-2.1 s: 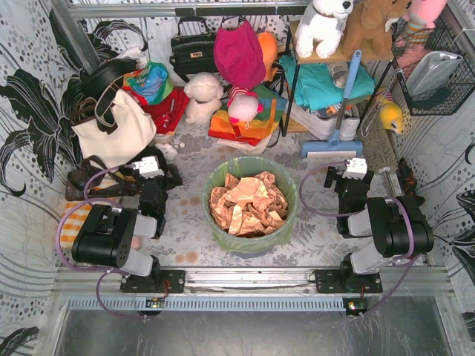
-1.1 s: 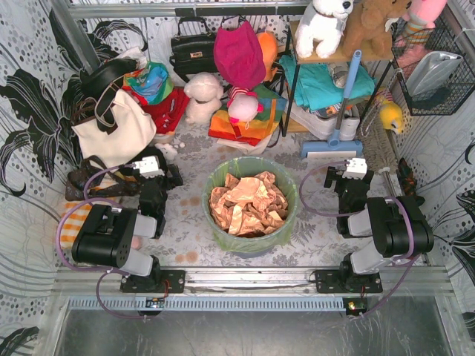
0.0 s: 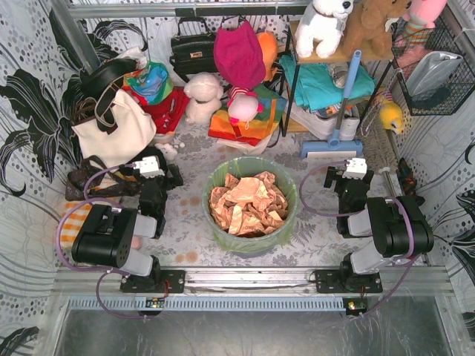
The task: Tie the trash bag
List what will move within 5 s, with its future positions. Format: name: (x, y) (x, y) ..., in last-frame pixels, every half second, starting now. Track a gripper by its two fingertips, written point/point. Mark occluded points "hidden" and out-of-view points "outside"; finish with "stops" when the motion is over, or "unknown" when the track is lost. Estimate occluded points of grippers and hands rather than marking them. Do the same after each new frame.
robot's left gripper: (151, 168)/(175, 165) (151, 168)/(174, 165) (150, 168)/(174, 165) (150, 169)/(174, 165) (152, 158)/(176, 154) (159, 174)/(181, 165) (181, 203)/(200, 194) (194, 227)/(208, 218) (206, 233)/(212, 225) (209, 232)/(214, 219) (213, 232)/(216, 219)
robot's right gripper: (333, 169)/(358, 172) (333, 169)/(358, 172) (333, 169)/(358, 172) (334, 170)/(359, 172) (339, 163)/(365, 166) (331, 167)/(356, 172) (321, 184)/(345, 190) (313, 190)/(331, 200) (310, 190)/(325, 201) stops

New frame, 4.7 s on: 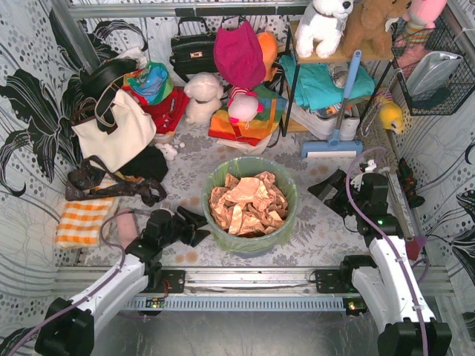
green plastic trash bag: (249, 204) (250, 204) (251, 204) (251, 204) (249, 204) (249, 205) (249, 205) (249, 205) (249, 202) (248, 193) (248, 183)
blue trash bin: (249, 208) (250, 208) (251, 208) (251, 208) (249, 208) (249, 208) (249, 208) (249, 208) (249, 206) (248, 198) (248, 188)
robot's left gripper: (210, 234)/(214, 221) (213, 233)/(217, 219) (215, 228)/(218, 218) (215, 229)/(217, 221) (214, 233)/(217, 225) (204, 207)/(212, 196) (177, 185)/(192, 176) (190, 188)/(204, 185) (201, 191)/(209, 190) (209, 182)/(212, 182) (209, 166)/(211, 166)
robot's right gripper: (309, 188)/(323, 200) (309, 188)/(323, 200) (308, 188)/(323, 200) (300, 196)/(311, 206) (282, 200)/(292, 209) (294, 171)/(310, 181) (304, 169)/(318, 175) (289, 181)/(302, 183) (287, 188)/(294, 189) (287, 183)/(288, 183) (285, 162)/(286, 162)

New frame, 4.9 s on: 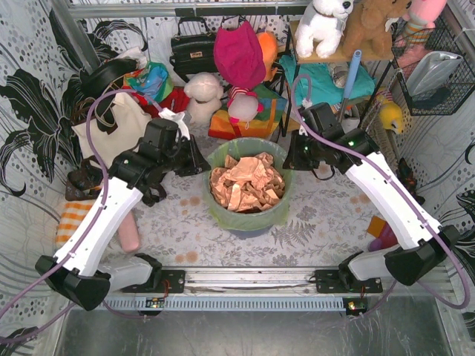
robot's left gripper: (209, 168)/(211, 168) (202, 163)/(212, 161) (178, 182)/(190, 177) (195, 215)/(203, 207) (208, 215)/(211, 204) (209, 215)/(212, 204) (210, 216)/(213, 205) (212, 207)/(213, 206) (206, 205)/(206, 205) (203, 215)/(209, 205) (212, 210)/(215, 199)
robot's right gripper: (285, 166)/(286, 166) (280, 146)/(294, 148) (309, 154)/(325, 159) (312, 174)/(327, 180) (306, 173)/(319, 179) (304, 173)/(317, 179) (303, 173)/(316, 179) (303, 176)/(316, 181) (301, 193)/(314, 199) stops

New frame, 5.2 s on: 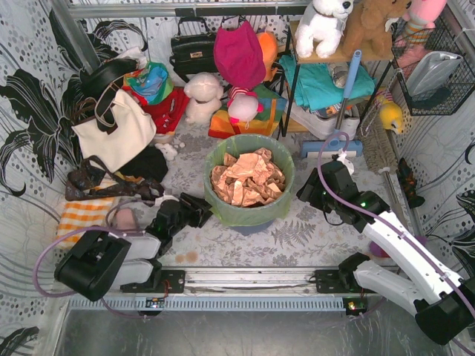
green plastic trash bag: (249, 179) (249, 179) (249, 179) (249, 179) (249, 180) (249, 181) (249, 180) (249, 169) stops
robot's left gripper: (213, 212)/(217, 202) (216, 209)/(217, 205) (213, 198)/(213, 198) (208, 203)/(208, 203) (207, 205)/(207, 205) (201, 203)/(201, 203) (195, 188)/(195, 188) (194, 170)/(194, 170) (203, 166)/(203, 166) (220, 173)/(220, 173) (232, 166)/(232, 166)
robot's right gripper: (298, 194)/(311, 199) (296, 192)/(309, 198) (295, 205)/(307, 211) (289, 203)/(296, 209) (282, 207)/(285, 210) (295, 204)/(295, 204) (301, 183)/(301, 183) (300, 164)/(300, 164) (292, 155)/(292, 155) (271, 165)/(271, 165) (262, 159)/(262, 159)

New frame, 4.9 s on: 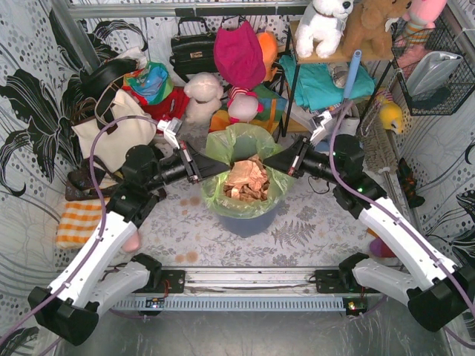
robot's left gripper: (230, 168)/(230, 168) (235, 149)/(235, 149) (236, 138)/(236, 138) (224, 121)/(224, 121) (223, 122)/(223, 122) (223, 98)/(223, 98) (209, 122)/(210, 122) (215, 138)/(223, 143) (214, 150)/(220, 157) (215, 148)/(221, 155) (221, 142)/(225, 149)
robot's right gripper: (263, 161)/(263, 161) (262, 141)/(262, 141) (266, 130)/(266, 130) (285, 126)/(285, 126) (282, 128)/(282, 128) (277, 101)/(277, 101) (276, 122)/(276, 122) (269, 134)/(274, 132) (262, 142)/(268, 140) (269, 141)/(280, 141) (254, 130)/(258, 131)

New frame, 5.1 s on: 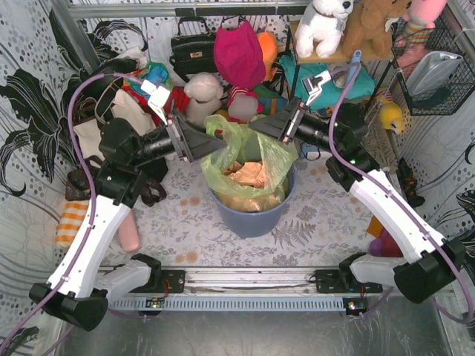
green plastic trash bag: (249, 163) (241, 158) (242, 157) (242, 157) (248, 152) (251, 148) (251, 148) (251, 149) (249, 148) (239, 153) (230, 165)
blue trash bin: (252, 188) (243, 187) (243, 187) (242, 186) (247, 180) (251, 176) (251, 176) (251, 176) (248, 177) (237, 185) (226, 198)
robot's left gripper: (222, 136)/(226, 142) (202, 92)/(207, 100) (193, 102)/(203, 106) (210, 112)/(217, 117) (204, 70)/(209, 79) (216, 89)/(221, 92) (214, 91)/(221, 96) (218, 103)/(226, 108) (234, 84)/(235, 88) (210, 72)/(210, 72) (207, 74)/(207, 74)
robot's right gripper: (250, 123)/(253, 124) (267, 81)/(267, 80) (272, 100)/(276, 101) (259, 104)/(263, 105) (267, 67)/(269, 66) (262, 90)/(266, 91) (264, 82)/(267, 83) (263, 92)/(267, 93) (262, 90)/(265, 91) (265, 63)/(265, 63) (259, 73)/(259, 73)

